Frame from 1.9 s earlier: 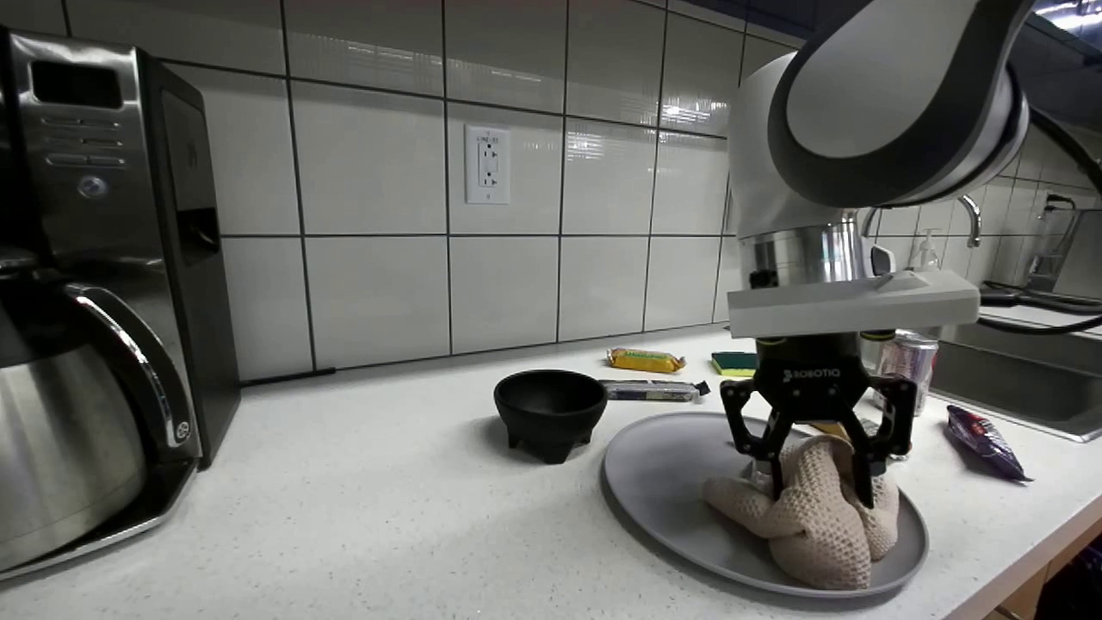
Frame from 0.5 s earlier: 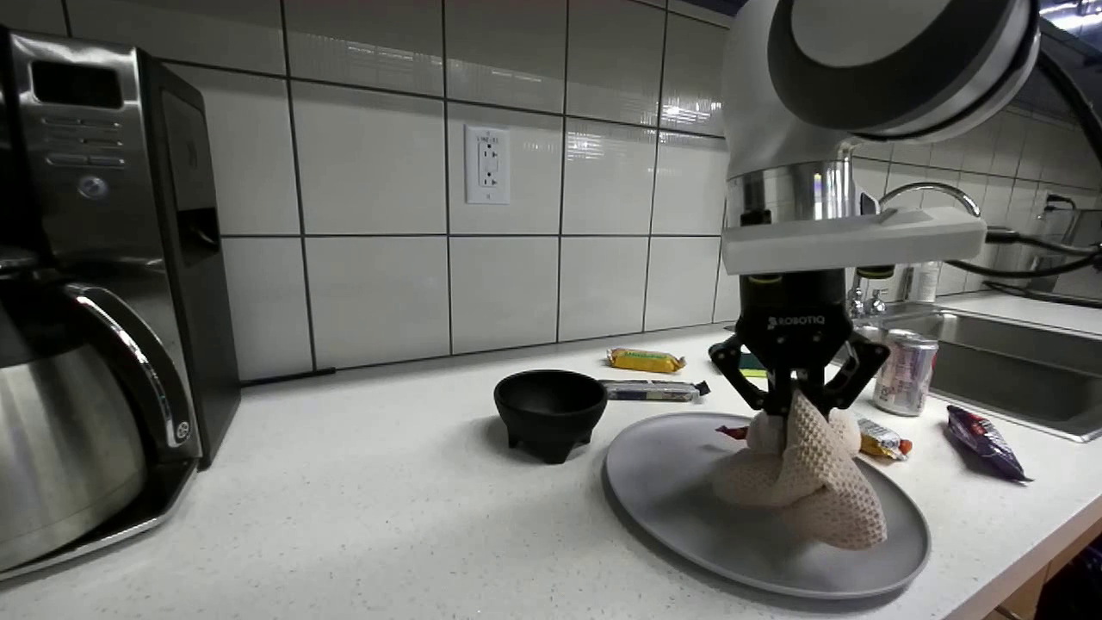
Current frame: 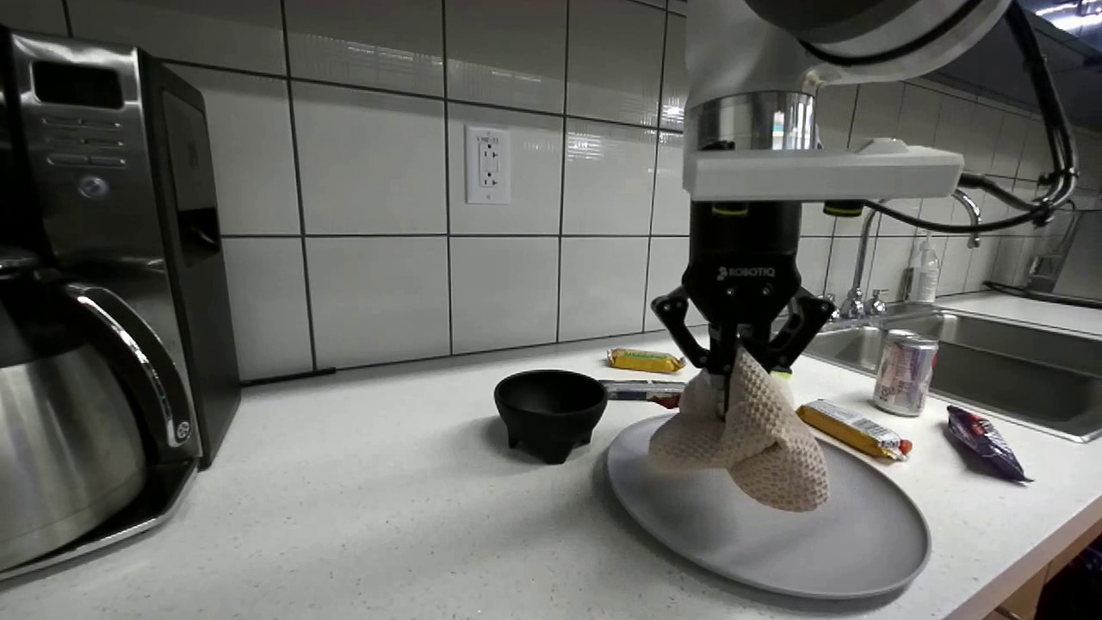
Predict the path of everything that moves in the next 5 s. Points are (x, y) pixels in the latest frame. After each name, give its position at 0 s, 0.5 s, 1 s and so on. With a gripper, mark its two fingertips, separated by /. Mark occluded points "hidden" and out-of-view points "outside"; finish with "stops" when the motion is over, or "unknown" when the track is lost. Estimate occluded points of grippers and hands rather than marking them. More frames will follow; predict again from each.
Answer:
beige plush chicken: (742, 432) (677, 421) (620, 467) (582, 505) (551, 538) (539, 551) stops
gripper: (739, 417)/(727, 417) (675, 404)/(663, 405) (616, 445)/(603, 446) (578, 492)/(565, 494) (577, 515)/(537, 524) (601, 488)/(499, 508) (617, 446)/(511, 461) (665, 424)/(573, 436) (674, 423)/(583, 435) (683, 424)/(596, 441) (734, 409)/(659, 435)

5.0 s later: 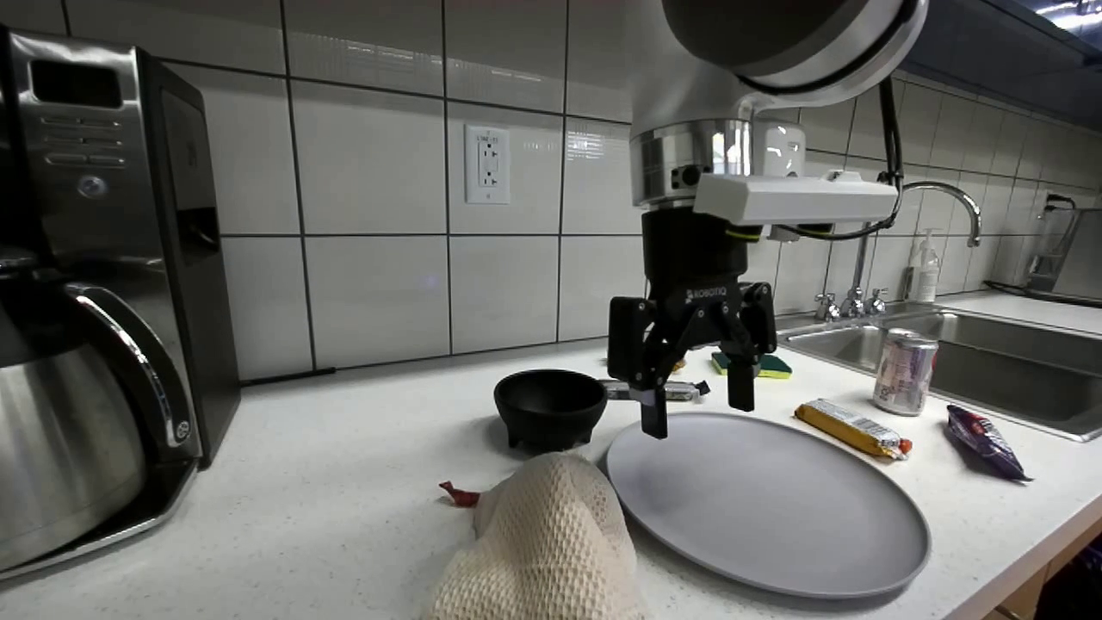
yellow and white snack bar: (852, 429) (852, 429) (852, 429) (852, 429) (852, 429) (852, 429) (852, 429) (852, 429) (851, 428) (841, 415) (822, 391)
gripper: (734, 409)/(659, 435) (787, 388)/(715, 412) (840, 384)/(771, 407) (870, 377)/(804, 397) (890, 379)/(824, 395) (895, 394)/(828, 406) (891, 402)/(827, 413) (888, 414)/(824, 424) (866, 425)/(827, 431) (844, 417)/(816, 421) (827, 380)/(800, 385)

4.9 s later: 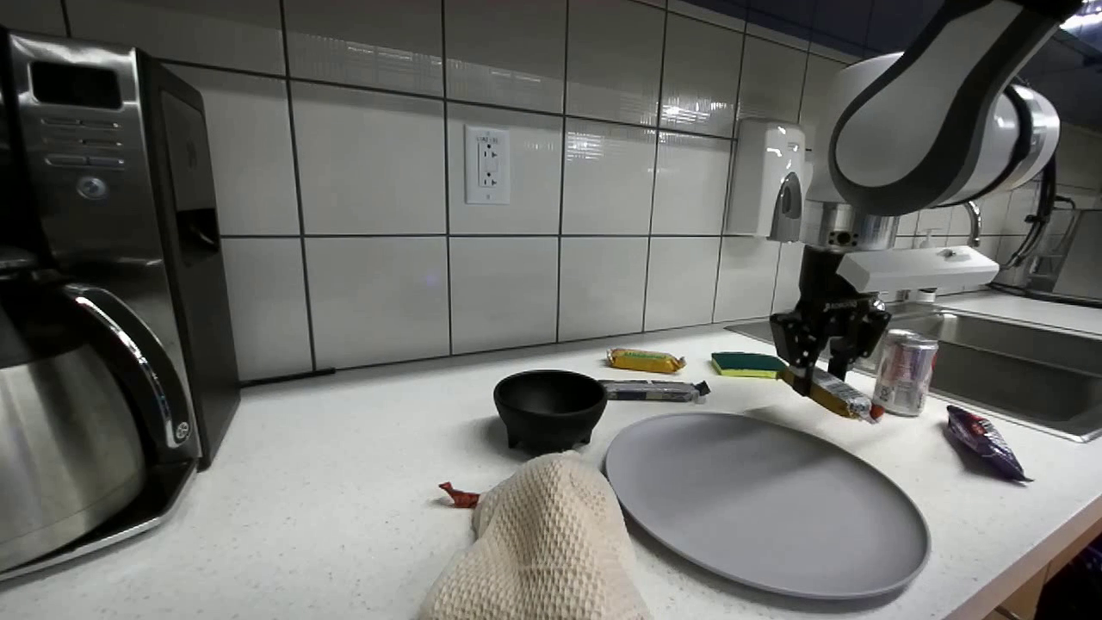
yellow and white snack bar: (828, 391) (807, 390) (768, 403) (734, 432) (714, 464) (709, 491) (713, 506) (721, 522) stops
gripper: (831, 388)/(803, 393) (811, 382)/(784, 388) (766, 395)/(740, 403) (724, 417)/(697, 428) (712, 453)/(684, 465) (698, 476)/(671, 492) (706, 489)/(679, 507) (722, 463)/(667, 496) (772, 412)/(699, 429) (861, 388)/(773, 395) (941, 374)/(843, 378)

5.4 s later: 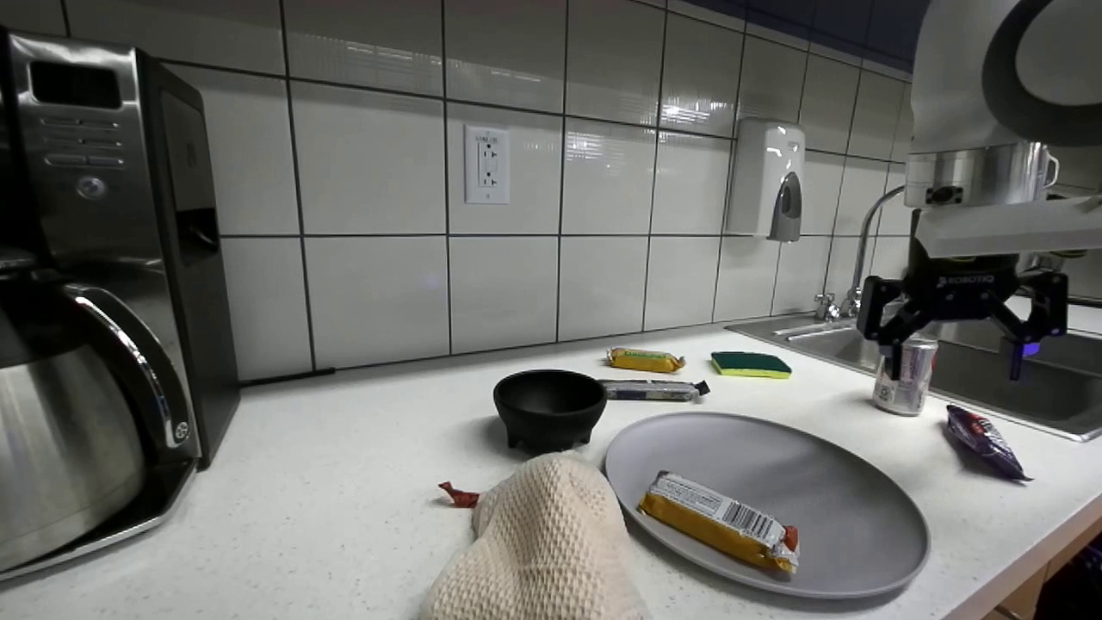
purple protein bar: (985, 443) (985, 443) (985, 443) (985, 443) (983, 442) (968, 439) (946, 428) (919, 390) (877, 367) (836, 387) (794, 408)
gripper: (1001, 375)/(897, 378) (1053, 380)/(945, 383) (1050, 396)/(944, 394) (1033, 407)/(934, 401) (1030, 433)/(931, 426) (986, 439)/(930, 434) (955, 435)/(938, 434) (929, 389)/(914, 387) (874, 354)/(860, 353) (816, 376)/(803, 375) (784, 403)/(772, 404)

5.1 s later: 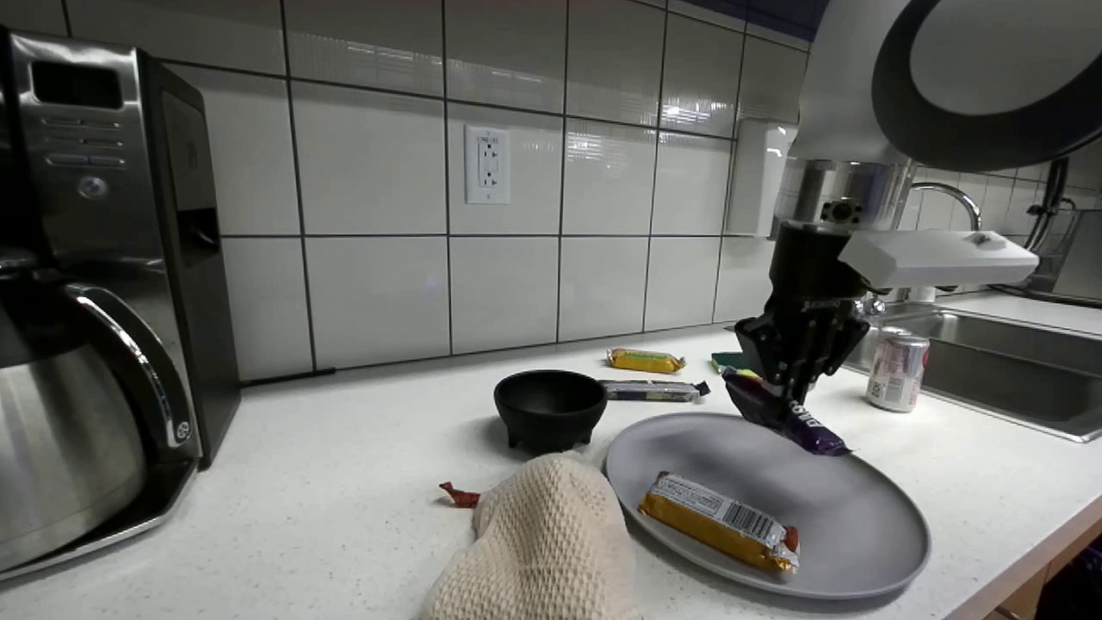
purple protein bar: (783, 413) (783, 435) (783, 457) (779, 475) (776, 492) (773, 506) stops
gripper: (785, 412)/(774, 414) (798, 441)/(791, 446) (780, 453)/(775, 460) (765, 472)/(759, 479) (769, 482)/(764, 489) (775, 468)/(754, 496) (784, 427)/(739, 458) (789, 407)/(741, 430) stops

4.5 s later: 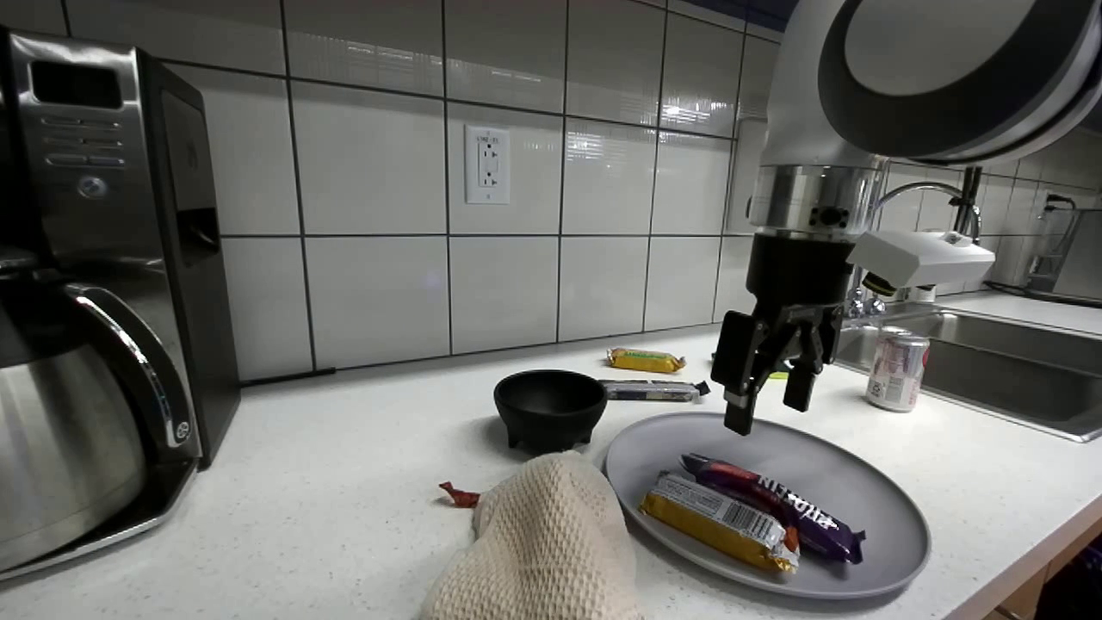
gripper: (790, 407)/(741, 430) (790, 403)/(741, 426) (785, 369)/(735, 385) (765, 349)/(710, 358) (753, 350)/(694, 354) (742, 366)/(681, 369) (719, 388)/(668, 398) (690, 366)/(652, 381) (667, 345)/(648, 366) (676, 339)/(668, 361) (676, 339)/(670, 361)

